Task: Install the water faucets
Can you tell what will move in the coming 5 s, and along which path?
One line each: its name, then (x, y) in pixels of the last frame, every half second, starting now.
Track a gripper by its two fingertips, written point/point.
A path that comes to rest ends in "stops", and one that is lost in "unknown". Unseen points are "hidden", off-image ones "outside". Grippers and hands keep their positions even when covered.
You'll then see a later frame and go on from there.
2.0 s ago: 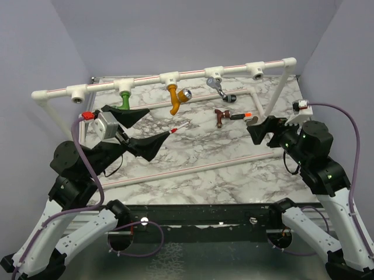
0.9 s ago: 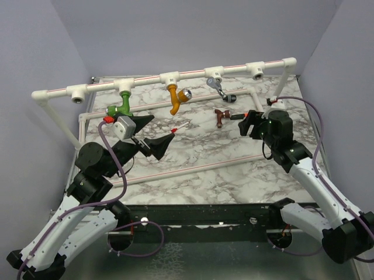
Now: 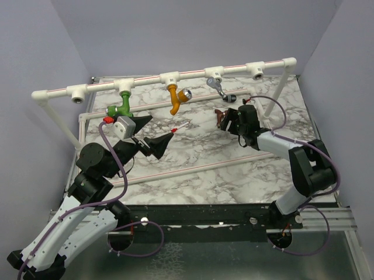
brown faucet with chrome knob: (221, 117) (221, 117) (220, 117) (220, 117) (219, 122) (216, 136) (205, 153) (187, 170) (179, 173) (176, 175) (175, 176)
robot's left gripper: (153, 116)/(173, 132) (153, 116)/(173, 131) (153, 116)/(173, 131) (153, 116)/(173, 131) (153, 116)/(173, 131) (154, 123)/(172, 136) (154, 135)/(171, 148) (158, 150)/(173, 161) (164, 159)/(178, 170) (169, 163)/(182, 173) (174, 170)/(180, 175)
robot's right gripper: (221, 124)/(234, 128) (216, 120)/(227, 123) (215, 118)/(222, 120) (216, 120)/(219, 121) (216, 126)/(219, 126) (214, 140)/(217, 139) (206, 160)/(207, 157) (190, 177)/(190, 173) (183, 178)/(182, 174) (179, 179)/(178, 175) (179, 180)/(177, 176)

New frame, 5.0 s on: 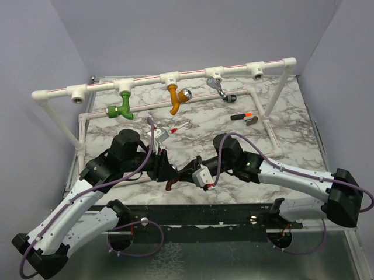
brown faucet with chrome knob: (175, 176) (175, 175) (167, 169) (159, 163) (155, 162) (153, 163) (150, 163) (148, 163) (147, 164) (151, 164) (167, 163)
robot's left gripper: (175, 171)/(179, 175) (175, 170)/(179, 174) (167, 161)/(173, 164) (156, 159)/(163, 158) (151, 157)/(157, 154) (148, 161)/(154, 156) (147, 162)/(153, 157) (147, 162)/(152, 157) (146, 163)/(152, 157) (142, 164)/(155, 150) (148, 163)/(163, 155)
robot's right gripper: (179, 180)/(177, 176) (180, 179)/(176, 167) (186, 169)/(188, 154) (182, 171)/(188, 158) (166, 166)/(175, 154) (153, 169)/(163, 156) (152, 173)/(160, 161) (151, 171)/(155, 165) (152, 169)/(154, 165) (157, 170)/(160, 166) (174, 173)/(177, 169)

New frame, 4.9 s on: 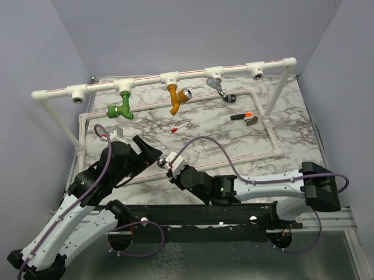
brown faucet with chrome knob: (164, 164) (181, 159) (188, 160) (188, 164) (187, 166) (188, 165) (188, 166) (188, 165) (189, 162) stops
robot's left gripper: (147, 163)/(162, 152) (155, 162)/(171, 161) (167, 165)/(178, 174) (174, 164)/(180, 180) (180, 166)/(180, 181) (182, 168)/(181, 174) (182, 168)/(182, 173) (182, 167)/(182, 171) (182, 164)/(182, 168) stops
robot's right gripper: (170, 172)/(172, 169) (188, 168)/(190, 165) (197, 164)/(199, 161) (197, 172)/(197, 168) (196, 172)/(195, 169) (196, 171)/(195, 168) (197, 172)/(196, 166) (197, 175)/(196, 159) (191, 174)/(191, 161) (192, 171)/(192, 163) (193, 168)/(193, 166)

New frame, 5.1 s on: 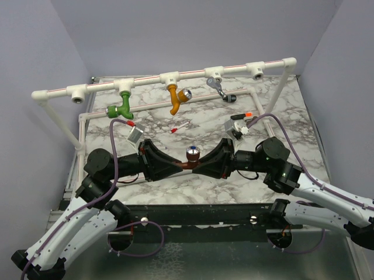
brown faucet with chrome knob: (191, 161) (192, 160) (206, 144) (228, 126) (254, 114) (260, 114) (261, 111) (268, 99) (267, 90) (265, 87) (265, 86)
robot's left gripper: (183, 163)/(183, 167) (182, 159)/(184, 170) (175, 135)/(184, 153) (173, 100)/(190, 117) (163, 76)/(187, 86) (136, 59)/(163, 62) (132, 62)/(157, 63) (130, 61)/(155, 62) stops
robot's right gripper: (193, 168)/(193, 166) (195, 167)/(195, 163) (210, 150)/(212, 147) (231, 133)/(234, 132) (255, 120)/(258, 120) (259, 121)/(262, 122) (260, 120)/(264, 119) (267, 105)/(271, 104) (266, 97)/(270, 96) (264, 95)/(268, 94) (264, 94)/(268, 92)

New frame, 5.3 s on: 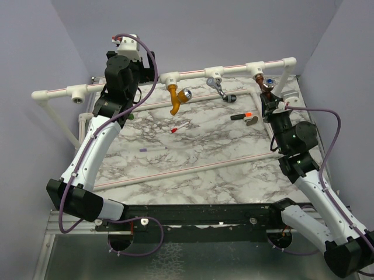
robot's right gripper: (264, 93)/(268, 92) (262, 91)/(266, 90) (261, 90)/(265, 90) (260, 90)/(263, 90) (260, 89)/(262, 90) (260, 88)/(261, 90) (260, 88)/(260, 90) (261, 88)/(259, 90) (262, 87)/(260, 92) (265, 83)/(260, 92) (262, 85)/(257, 96)

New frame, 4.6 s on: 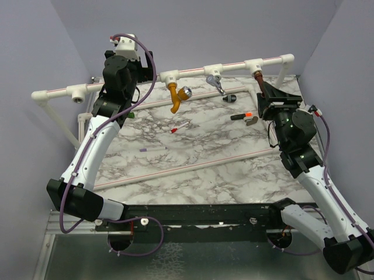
robot's right gripper: (265, 83)/(260, 92) (260, 86)/(256, 97) (256, 91)/(259, 100) (262, 98)/(275, 99) (259, 95)/(278, 89) (255, 90)/(272, 84) (256, 87)/(267, 83) (258, 86)/(264, 84) (256, 85)/(261, 84) (257, 84)/(261, 85) (259, 82)/(261, 85)

